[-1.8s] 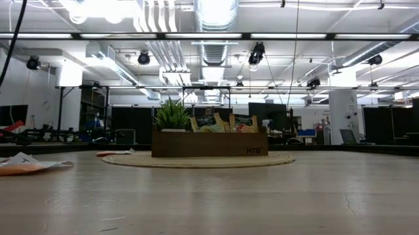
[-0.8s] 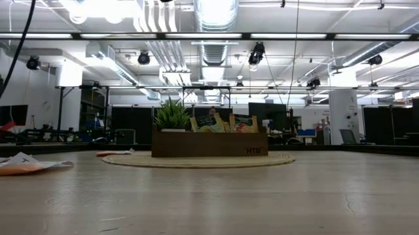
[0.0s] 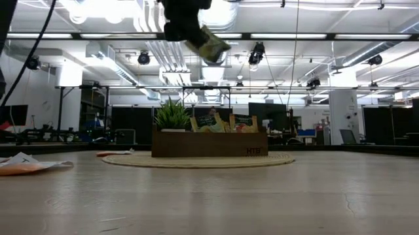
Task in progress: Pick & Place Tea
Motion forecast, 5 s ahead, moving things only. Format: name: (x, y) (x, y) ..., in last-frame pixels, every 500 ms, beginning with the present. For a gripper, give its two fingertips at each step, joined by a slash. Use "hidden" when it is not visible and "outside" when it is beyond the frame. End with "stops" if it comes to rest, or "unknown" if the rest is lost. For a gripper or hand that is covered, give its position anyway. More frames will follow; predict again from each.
yellow tea packet: (208, 44) (206, 74) (205, 104) (203, 122) stops
robot's left gripper: (200, 44)/(200, 44) (199, 84)/(199, 84) (197, 108)/(197, 108) (196, 119)/(196, 119) (194, 119)/(194, 119) (194, 119)/(194, 119) (196, 119)/(196, 119) (193, 111)/(192, 111) (197, 101)/(197, 101) (205, 100)/(205, 100) (204, 121)/(204, 121)

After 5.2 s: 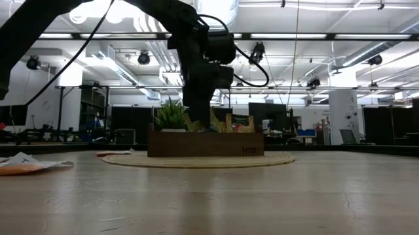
robot's left gripper: (206, 124)/(206, 124) (206, 131)/(206, 131) (207, 130)/(207, 130) (210, 124)/(210, 124) (207, 117)/(208, 116) (201, 82)/(202, 81) (178, 46)/(179, 44) (131, 43)/(131, 39) (112, 83)/(113, 78) (116, 102)/(115, 100) (117, 130)/(116, 129)

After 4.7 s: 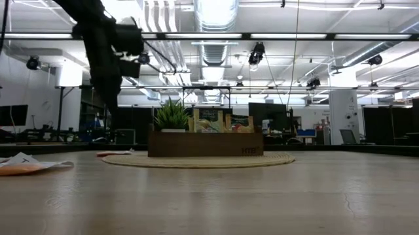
orange and white tea packet: (115, 153) (115, 153) (115, 153) (113, 153) (104, 153) (103, 154) (103, 154) (103, 154) (103, 154) (103, 154) (101, 151)
robot's left gripper: (116, 113)/(116, 112) (117, 138)/(116, 137) (118, 152)/(117, 152) (116, 155)/(116, 155) (110, 151)/(110, 151) (106, 135)/(106, 135) (111, 122)/(111, 120) (90, 140)/(88, 137) (107, 139)/(107, 138) (99, 157)/(96, 159) (97, 159)/(96, 159)

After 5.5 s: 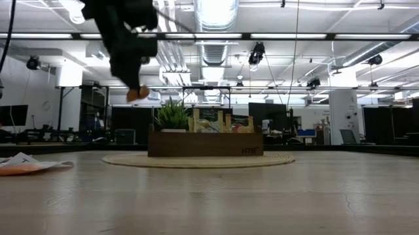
orange and white tea packet: (138, 94) (174, 32) (204, 33) (229, 31) (229, 24) hidden hidden hidden hidden hidden hidden
robot's left gripper: (139, 96)/(140, 96) (176, 34)/(176, 33) (211, 27)/(211, 27) (229, 35)/(229, 34) (231, 2)/(231, 1) outside outside outside stops

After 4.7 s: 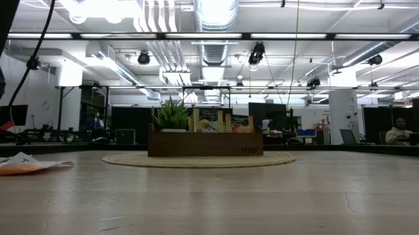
orange and white tea packet: hidden hidden hidden hidden hidden (213, 3) (206, 2) (201, 0) (202, 0) hidden hidden
robot's left gripper: outside outside outside outside outside outside outside (201, 1)/outside outside outside outside

